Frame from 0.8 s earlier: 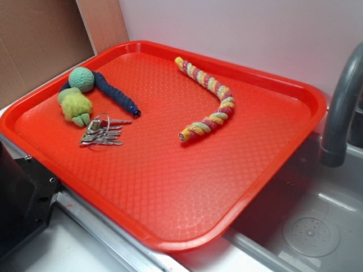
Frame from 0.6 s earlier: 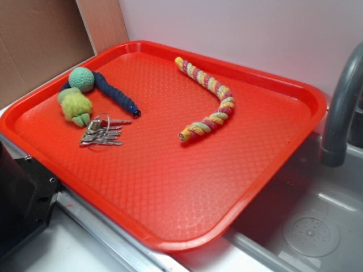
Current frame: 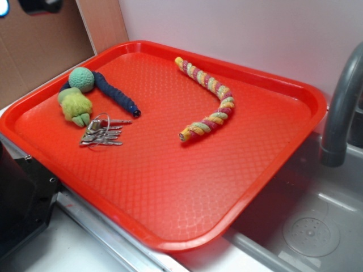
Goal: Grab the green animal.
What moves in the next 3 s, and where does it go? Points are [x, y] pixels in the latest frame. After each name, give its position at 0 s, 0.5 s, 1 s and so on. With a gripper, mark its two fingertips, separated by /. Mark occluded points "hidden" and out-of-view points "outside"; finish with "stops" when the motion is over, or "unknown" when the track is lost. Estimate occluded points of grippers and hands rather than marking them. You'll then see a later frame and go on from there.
green fuzzy plush animal: [75, 106] [75, 106] [75, 106] [75, 106] [75, 94] [74, 63] [73, 32]
black robot gripper: [6, 15]/[30, 14] [28, 53]/[64, 39] [47, 91]/[81, 77] [58, 109]/[89, 98] [64, 107]/[93, 100] [63, 75]/[92, 72] [62, 43]/[90, 45]

